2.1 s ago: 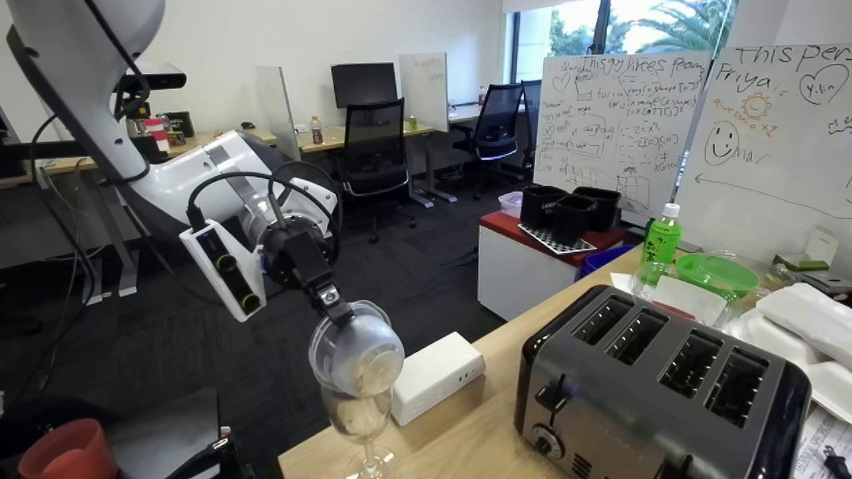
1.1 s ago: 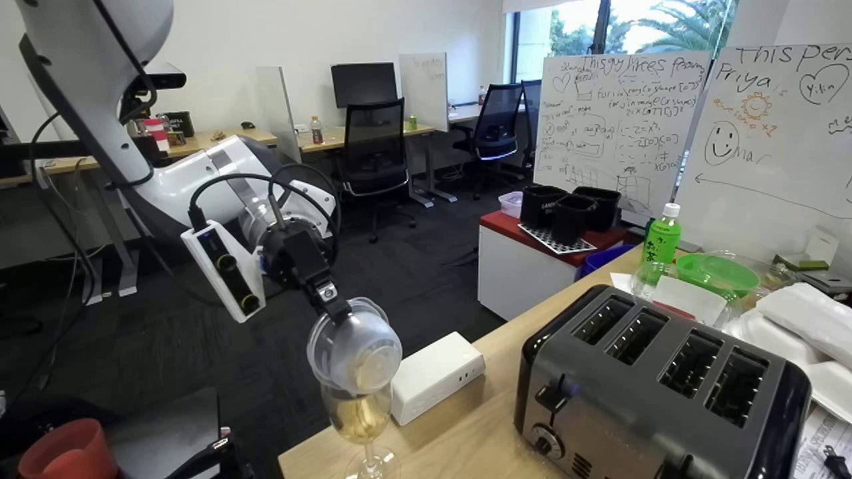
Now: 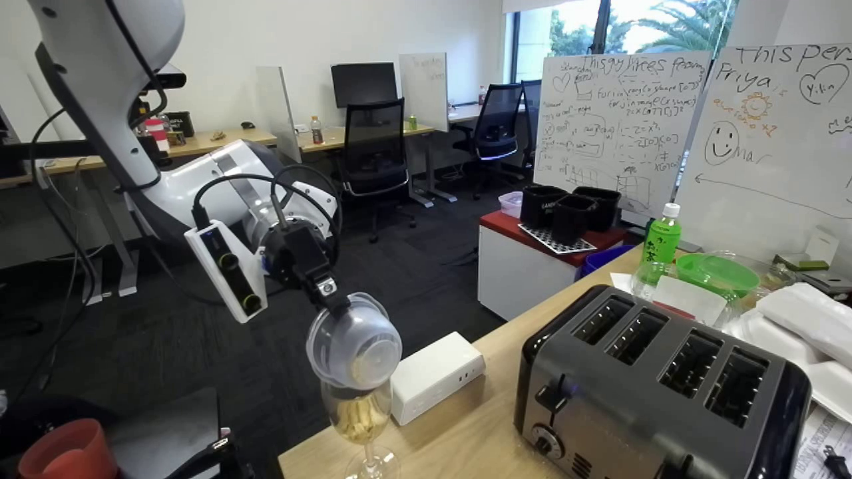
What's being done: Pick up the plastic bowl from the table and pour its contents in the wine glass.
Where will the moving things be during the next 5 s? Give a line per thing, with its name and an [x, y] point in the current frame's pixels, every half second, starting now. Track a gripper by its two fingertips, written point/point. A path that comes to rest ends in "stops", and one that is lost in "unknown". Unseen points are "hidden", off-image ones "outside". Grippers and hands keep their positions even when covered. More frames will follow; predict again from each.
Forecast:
clear plastic bowl: [354, 342] [352, 339] [351, 336] [351, 335] [351, 335] [351, 335] [351, 335] [346, 328] [339, 319] [338, 314] [338, 309]
gripper: [343, 312]/[346, 320] [342, 306]/[345, 314] [339, 303]/[342, 311] [339, 304]/[342, 312] [340, 305]/[343, 313] [340, 305]/[343, 313] [339, 304]/[342, 312] [333, 296]/[337, 304] [326, 285]/[329, 294] [324, 279]/[327, 288] [323, 271]/[328, 280]

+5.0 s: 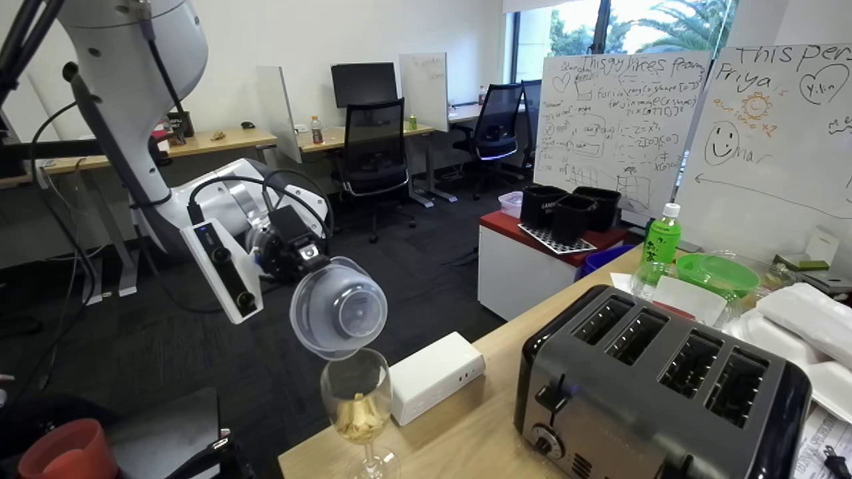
clear plastic bowl: [338, 309] [342, 315] [335, 354] [353, 393] [359, 400] [361, 402] [391, 430] [413, 437] [434, 445] [443, 463] [452, 477]
gripper: [323, 271]/[328, 280] [328, 281]/[331, 290] [312, 322]/[318, 330] [320, 380]/[329, 382] [326, 391]/[335, 393] [327, 392]/[335, 393] [360, 432]/[369, 430] [386, 446]/[395, 442] [397, 449]/[406, 446] [406, 469]/[415, 467] outside

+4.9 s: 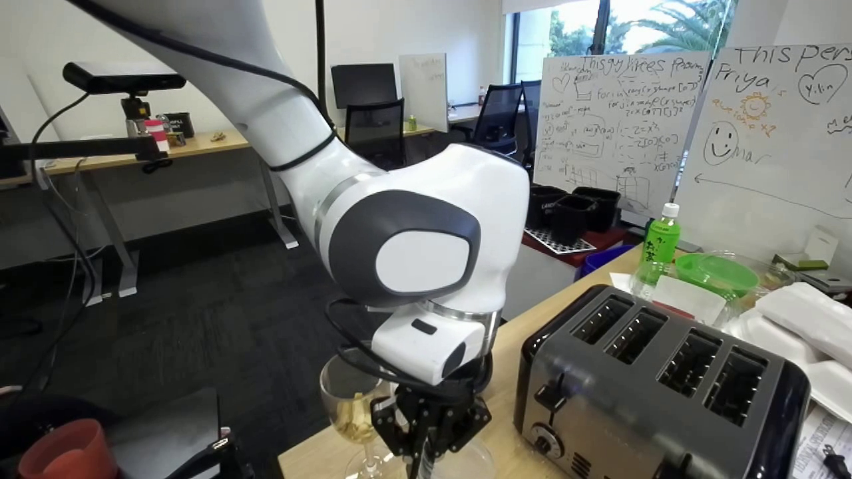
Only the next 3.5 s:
gripper: [414, 478]/[423, 477] outside outside outside outside outside [420, 478]/outside [410, 432]/[484, 451]

